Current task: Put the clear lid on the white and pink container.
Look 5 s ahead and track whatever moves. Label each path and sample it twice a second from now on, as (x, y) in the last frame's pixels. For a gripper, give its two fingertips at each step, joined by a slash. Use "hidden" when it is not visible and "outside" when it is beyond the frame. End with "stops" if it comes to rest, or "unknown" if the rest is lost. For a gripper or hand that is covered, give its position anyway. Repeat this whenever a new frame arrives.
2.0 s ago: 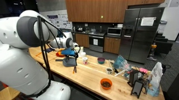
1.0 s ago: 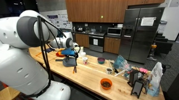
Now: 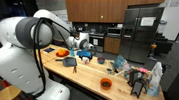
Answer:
gripper: (90, 62)/(82, 61) (95, 62)/(88, 62) (98, 62)/(91, 63) (99, 66)/(92, 67) (99, 66)/(92, 67) (99, 66)/(92, 67) (99, 66)/(92, 67) (98, 67)/(91, 68) (96, 67)/(91, 69) (96, 69)/(90, 70) (95, 70)/(90, 71)

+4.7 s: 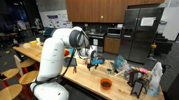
clear lid: (93, 71) (93, 71) (93, 71) (93, 71) (93, 71) (92, 71) (89, 66) (85, 60) (84, 55) (87, 53) (87, 54)
gripper: (95, 69)/(90, 70) (95, 70)/(89, 71) (94, 71)/(89, 72) (93, 71)/(91, 72) (92, 71)/(92, 71) (91, 71)/(91, 71) (89, 67)/(89, 67) (84, 61)/(84, 61) (83, 54)/(82, 54) (86, 53)/(86, 53) (84, 53)/(84, 53)

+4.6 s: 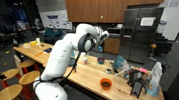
clear lid: (88, 53) (87, 54) hidden hidden hidden hidden hidden (76, 60) (75, 64) stops
gripper: (86, 53)/(86, 53) (84, 53)/(84, 53) (80, 52)/(80, 52) (79, 48)/(79, 48) (80, 50)/(80, 50) (81, 51)/(81, 51) (77, 54)/(77, 54) (76, 59)/(76, 59) (74, 63)/(74, 63) (72, 66)/(72, 66) (72, 67)/(72, 67)

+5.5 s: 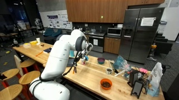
clear lid: (75, 65) (75, 62) (78, 63) (80, 64) (79, 64) (78, 63) (83, 62) (82, 61) (82, 60) (81, 59) (82, 58)
gripper: (73, 64)/(73, 64) (75, 62)/(75, 62) (78, 63)/(77, 63) (81, 64)/(81, 64) (77, 64)/(77, 64) (77, 63)/(77, 63) (82, 63)/(82, 63) (82, 63)/(82, 63) (82, 61)/(82, 61) (80, 59)/(80, 59) (80, 58)/(80, 58)

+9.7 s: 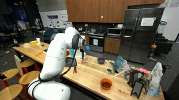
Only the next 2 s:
gripper: (83, 59)/(83, 59) (83, 59)/(83, 59) (83, 58)/(83, 60) (82, 56)/(82, 58) (82, 56)/(82, 58)

